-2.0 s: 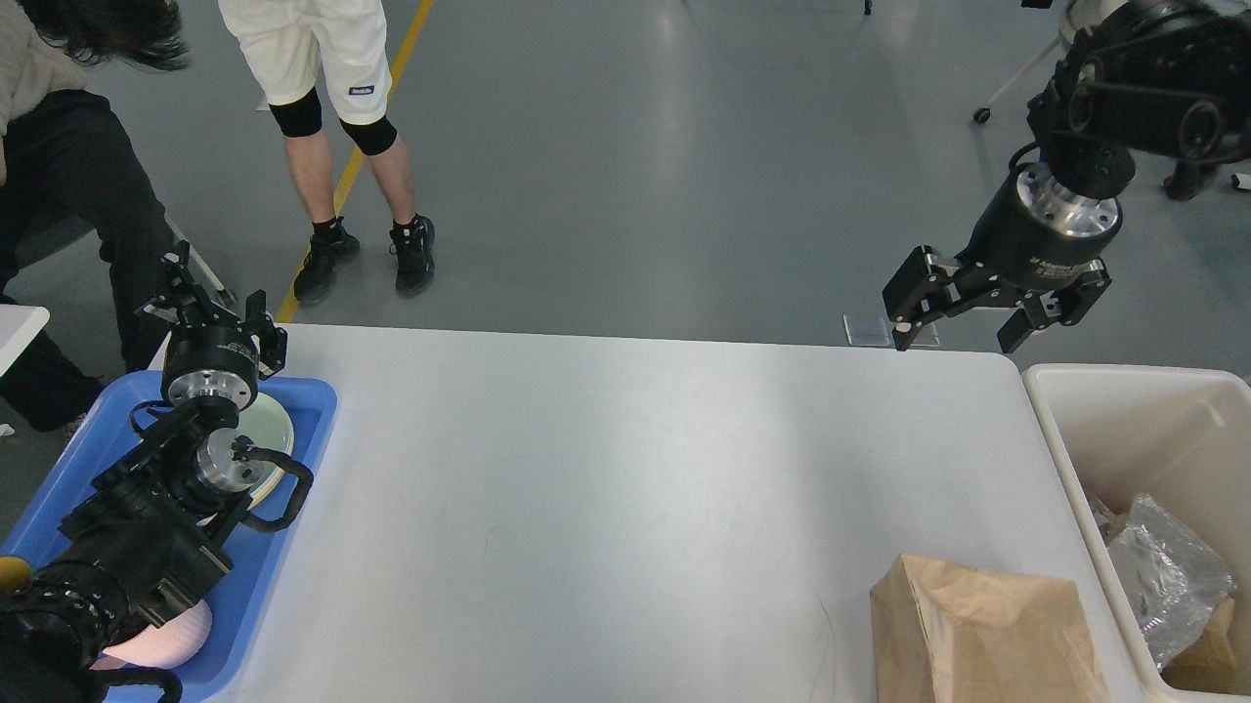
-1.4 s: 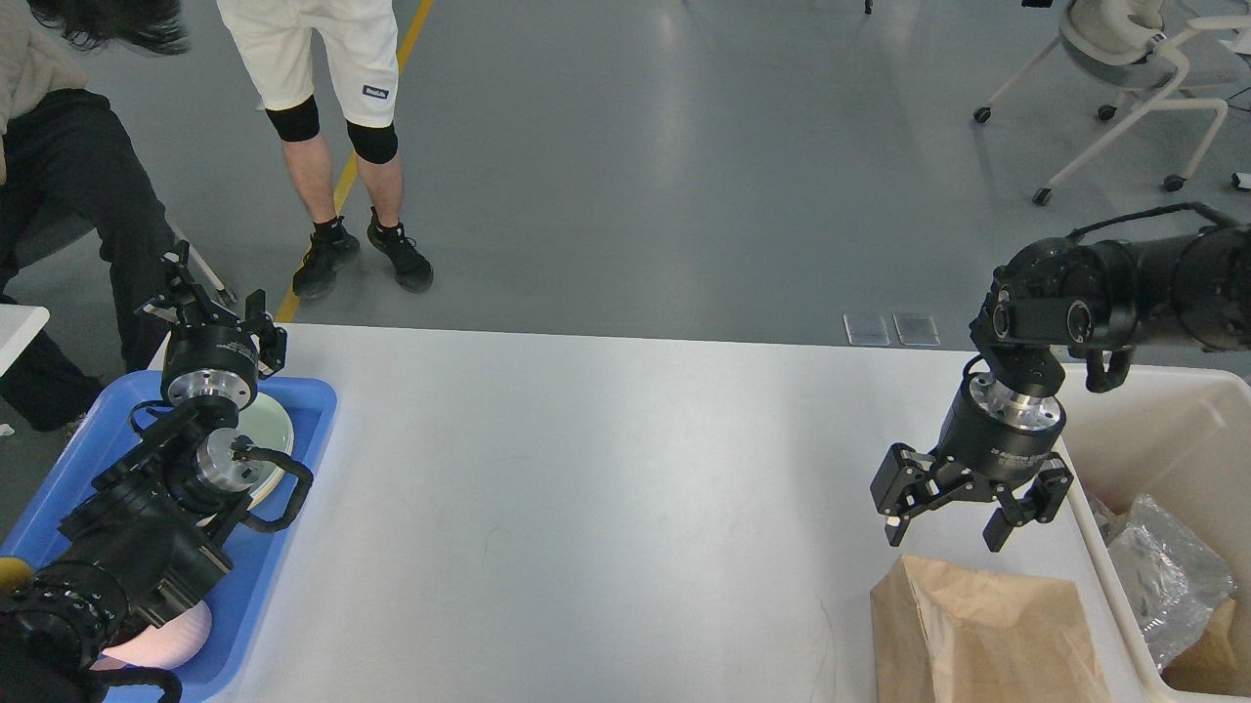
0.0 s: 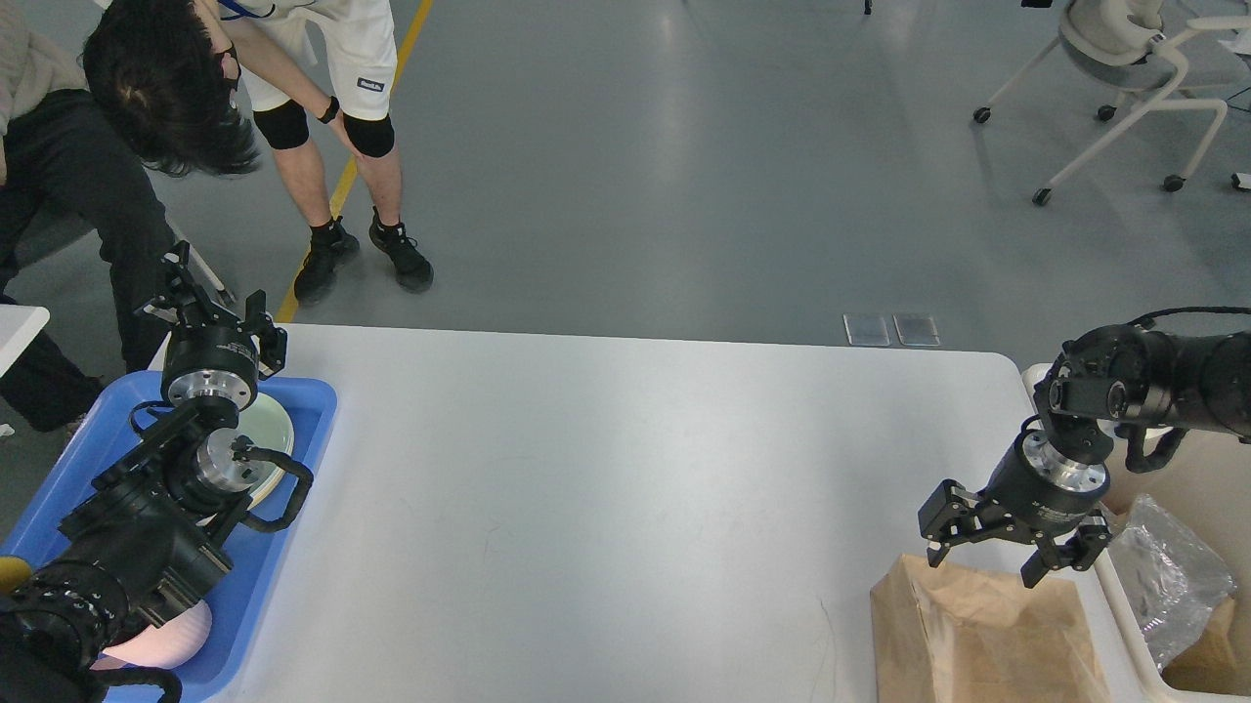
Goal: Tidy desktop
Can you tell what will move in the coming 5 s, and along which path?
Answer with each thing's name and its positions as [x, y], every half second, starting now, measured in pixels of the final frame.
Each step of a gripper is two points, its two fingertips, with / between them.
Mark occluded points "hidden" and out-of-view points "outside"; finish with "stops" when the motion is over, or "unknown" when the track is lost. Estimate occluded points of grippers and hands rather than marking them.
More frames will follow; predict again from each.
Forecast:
robot's right gripper: [932, 566]/[1020, 584] [950, 501]/[1036, 516] [971, 467]/[1063, 481] [1002, 229]/[1106, 239] [1014, 149]/[1126, 157] [925, 286]/[1026, 295] [896, 445]/[989, 451] [923, 572]/[1017, 583] [950, 586]/[1044, 600] [1019, 573]/[1119, 589] [1022, 601]/[1121, 620]

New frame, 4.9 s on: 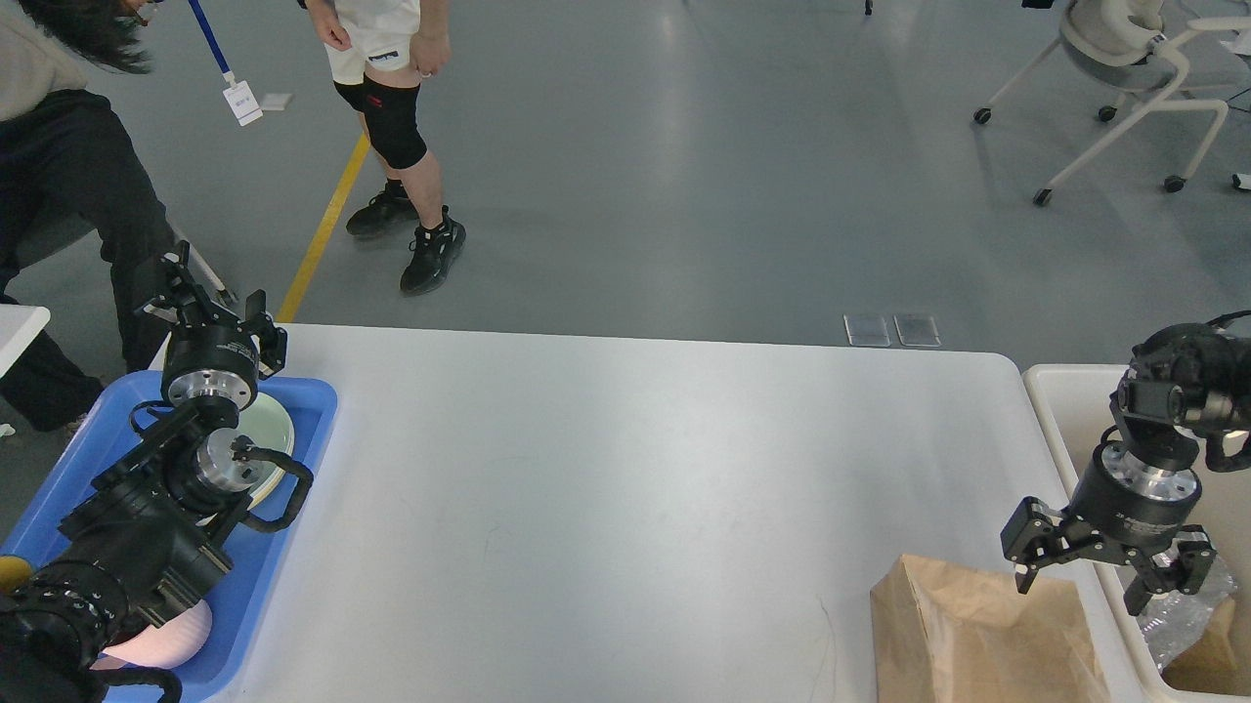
brown paper bag: [987, 641] [987, 641] [987, 641] [987, 641] [987, 644] [982, 641] [992, 645] [1003, 627] [1017, 504] [1031, 381] [1050, 251]
robot's right gripper: [1023, 601]/[1123, 620] [1019, 575]/[1113, 593] [1046, 589]/[1145, 612] [1054, 630]/[1156, 656] [1048, 639]/[1144, 670] [1025, 612]/[1113, 655] [1045, 631]/[1059, 639] [1066, 648]/[1066, 648] [1085, 594]/[1085, 594] [1087, 357]/[1087, 357] [1088, 129]/[1088, 129]

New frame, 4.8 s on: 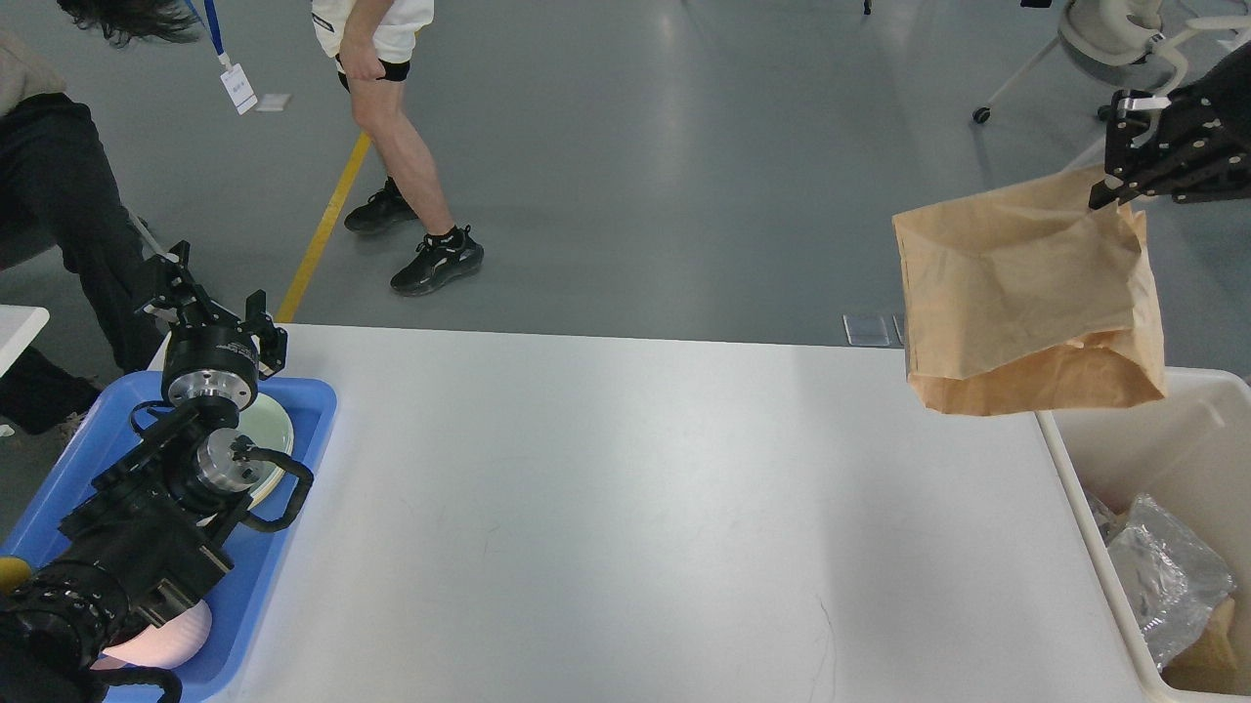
brown paper bag: [1030, 295] [1085, 175] [1185, 289] [1249, 363] [1239, 421] [1223, 480] [1161, 500] [1139, 499] stops
robot's right gripper: [1089, 184]/[1089, 184] [1147, 68]/[1147, 68] outside outside outside outside outside outside outside outside [965, 80]/[1079, 85]

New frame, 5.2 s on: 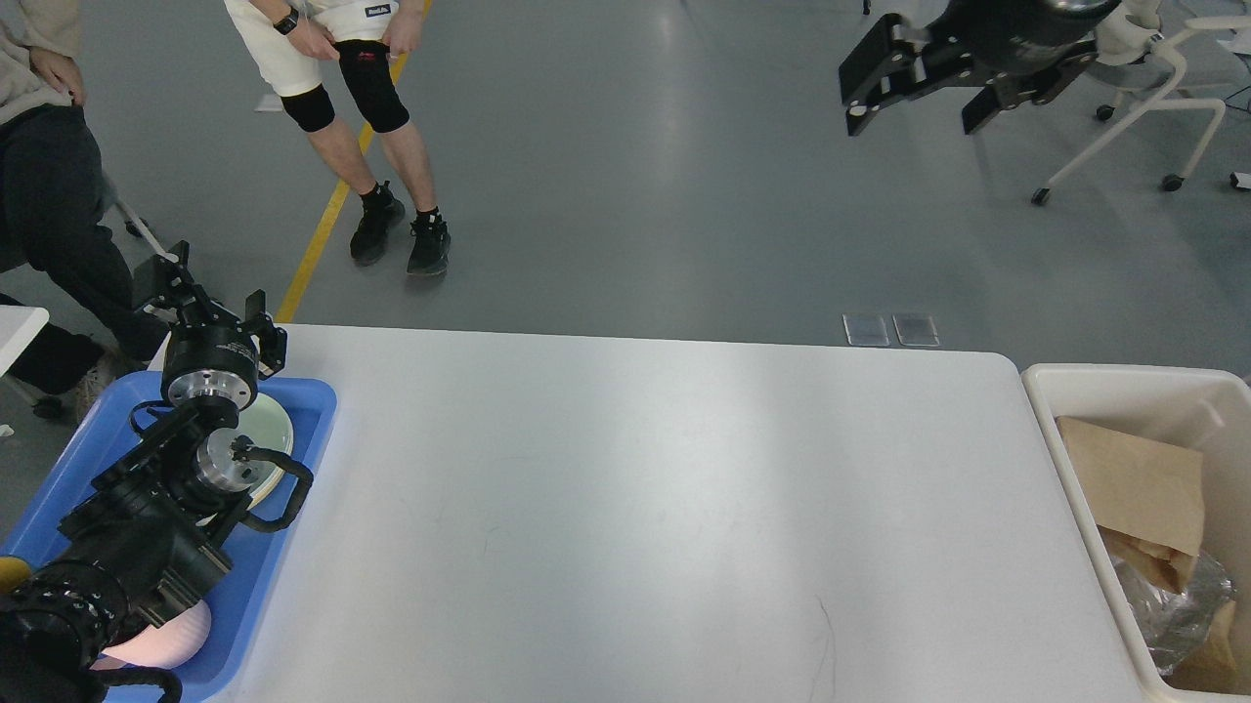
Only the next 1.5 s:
robot's right gripper: [808, 150]/[909, 144] [603, 210]/[680, 217] [610, 184]/[654, 242] [681, 186]/[691, 259]

